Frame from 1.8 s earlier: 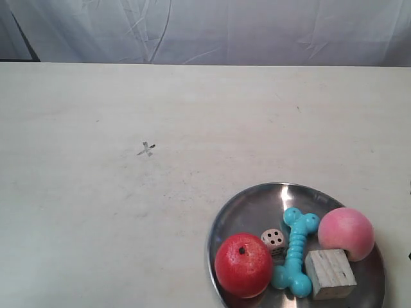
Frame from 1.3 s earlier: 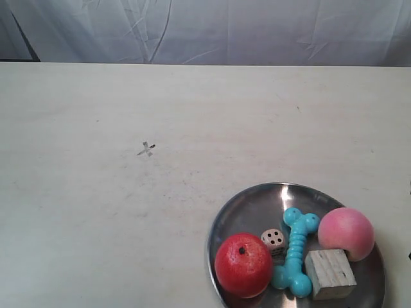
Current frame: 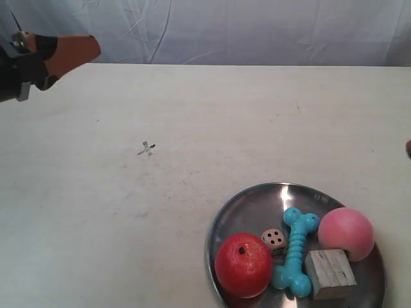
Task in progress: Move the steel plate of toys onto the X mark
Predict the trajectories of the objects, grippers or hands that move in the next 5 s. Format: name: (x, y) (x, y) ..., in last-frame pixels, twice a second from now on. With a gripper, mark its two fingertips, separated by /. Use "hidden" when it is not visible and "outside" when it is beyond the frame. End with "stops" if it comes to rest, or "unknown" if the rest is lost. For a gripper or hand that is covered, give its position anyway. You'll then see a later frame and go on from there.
robot's left gripper: (95, 47)/(95, 47) (105, 95)/(105, 95) (142, 171)/(146, 165) (191, 187)/(202, 183) (212, 206)/(222, 200) (200, 241)/(209, 236) (201, 233)/(210, 228) (202, 245)/(212, 242) (210, 243)/(222, 236) (213, 240)/(225, 233) (213, 240)/(225, 233)
robot's right gripper: outside (371, 213)/(372, 213) (355, 234)/(381, 247) (360, 258)/(386, 274) outside outside (404, 251)/outside (403, 249)/outside (402, 246)/outside (401, 237)/outside (375, 270)/(390, 277)

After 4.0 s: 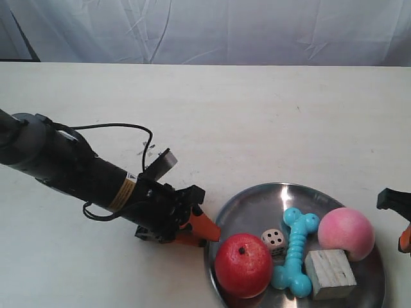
round steel plate of toys: (296, 254) (296, 254) (296, 254) (295, 253) (292, 250) (290, 246) (262, 213) (221, 163) (185, 122) (160, 111) (145, 139)
robot's left gripper: (210, 243)/(222, 236) (213, 240)/(225, 233) (213, 240)/(225, 233) (213, 240)/(225, 233) (214, 238)/(225, 231) (226, 237)/(230, 236) (214, 220)/(216, 218) (166, 165)/(169, 162) (126, 109)/(127, 107) (112, 100)/(114, 98) (83, 136)/(86, 134)
robot's right gripper: (402, 246)/outside (401, 237)/outside (375, 270)/(390, 277) (386, 275)/(402, 281) (371, 278)/(386, 285) (364, 280)/(375, 285) (354, 258)/(357, 260) (284, 172)/(286, 173) (239, 129)/(241, 130) (222, 129)/(224, 129) (196, 160)/(198, 161)

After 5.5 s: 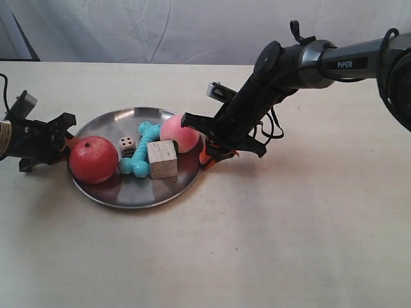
robot's left gripper: (88, 154)/(91, 151) (84, 157)/(94, 149) (85, 157)/(95, 149) (72, 153)/(83, 145) (52, 108)/(52, 108) (8, 21)/(8, 21) outside outside outside outside (50, 12)/(50, 11)
robot's right gripper: (201, 165)/(202, 165) (201, 161)/(202, 162) (204, 163)/(206, 163) (196, 163)/(215, 167) (236, 95)/(237, 95) (318, 32)/(318, 32) outside outside outside outside outside

